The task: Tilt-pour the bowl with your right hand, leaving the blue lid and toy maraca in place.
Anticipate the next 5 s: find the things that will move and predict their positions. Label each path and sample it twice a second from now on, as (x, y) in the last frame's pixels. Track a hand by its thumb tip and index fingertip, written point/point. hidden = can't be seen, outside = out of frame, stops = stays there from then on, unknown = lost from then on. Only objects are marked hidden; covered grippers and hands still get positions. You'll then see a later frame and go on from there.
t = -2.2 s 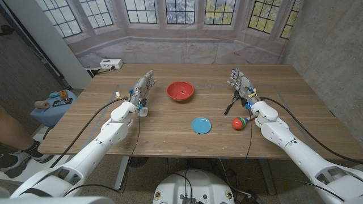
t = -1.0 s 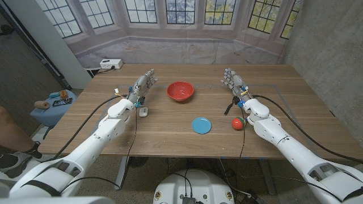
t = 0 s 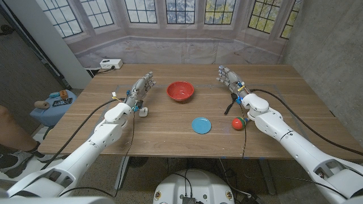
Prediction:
right robot hand: (223, 67)/(220, 67) (218, 66)/(214, 66) (213, 66)/(209, 66) (208, 66)/(203, 66) (204, 67)/(199, 66) (199, 68)/(195, 67) (197, 69)/(193, 69) (195, 71)/(192, 71) (193, 72)/(191, 74) (189, 75)/(189, 77) (186, 79)/(189, 81)

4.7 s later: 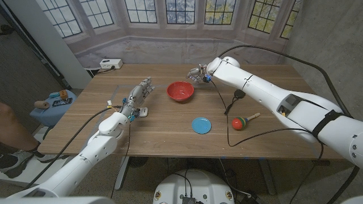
left robot hand: (145, 82)/(150, 78) (144, 83)/(149, 78) (143, 84)/(148, 79) (143, 85)/(148, 79) (143, 86)/(149, 80) (143, 87)/(148, 81) stops
right robot hand: (187, 77)/(189, 79) (186, 80)/(189, 82) (185, 83)/(189, 85) (185, 85)/(190, 86) (186, 86)/(191, 88) (187, 88)/(192, 89) (187, 89)/(193, 90) (188, 90)/(194, 92) (188, 90)/(194, 93) stops

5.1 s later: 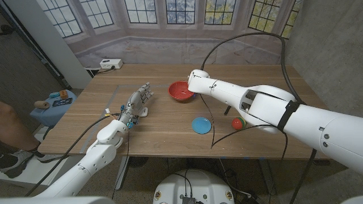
red bowl: (182, 91) (183, 91) (183, 90) (183, 89) (182, 87) (180, 85) (179, 83) (179, 81) (179, 80) stops
right robot hand: (190, 91)/(195, 96) (191, 90)/(195, 95) (192, 89)/(196, 93) (192, 86)/(196, 91) (191, 83)/(195, 88) (190, 80)/(194, 85) (189, 78)/(193, 82) (189, 76)/(193, 80) (188, 74)/(193, 77) (187, 72)/(193, 75) (187, 71)/(192, 73)

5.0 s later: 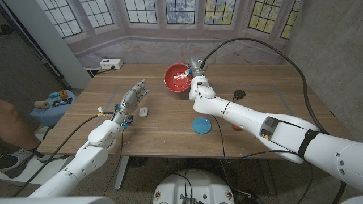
robot's right hand: (188, 71) (188, 70) (187, 69) (187, 68) (188, 65) (188, 63) (186, 61) stops

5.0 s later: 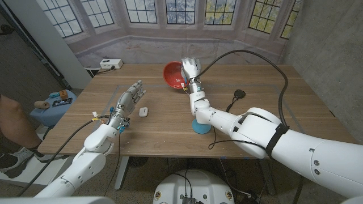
red bowl: (176, 75) (178, 72) (177, 71) (176, 73) (174, 76) (174, 79) (175, 83) (174, 88) (174, 91) (175, 92) (176, 93)
right robot hand: (182, 72)/(188, 69) (184, 69)/(190, 67) (184, 67)/(191, 66) (184, 68)/(190, 68) (183, 70)/(189, 71) (183, 73)/(189, 75) (183, 78)/(189, 80) (183, 84)/(188, 88) (183, 88)/(188, 93) (183, 90)/(188, 95) (184, 91)/(189, 97)

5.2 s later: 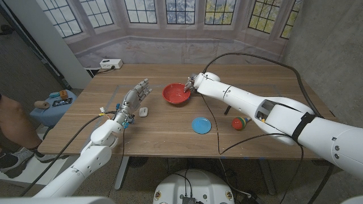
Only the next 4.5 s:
left robot hand: (141, 87)/(147, 79) (142, 87)/(147, 80) (142, 87)/(148, 80) (143, 87)/(149, 80) (144, 86)/(150, 79) (145, 85)/(152, 78) (148, 83)/(155, 76) (150, 82)/(157, 75) stops
right robot hand: (184, 92)/(189, 97) (184, 92)/(190, 96) (184, 92)/(190, 94) (184, 92)/(191, 92) (184, 92)/(190, 91) (185, 91)/(190, 90) (185, 87)/(189, 88) (185, 83)/(188, 86) (186, 80)/(189, 84) (187, 79)/(189, 82)

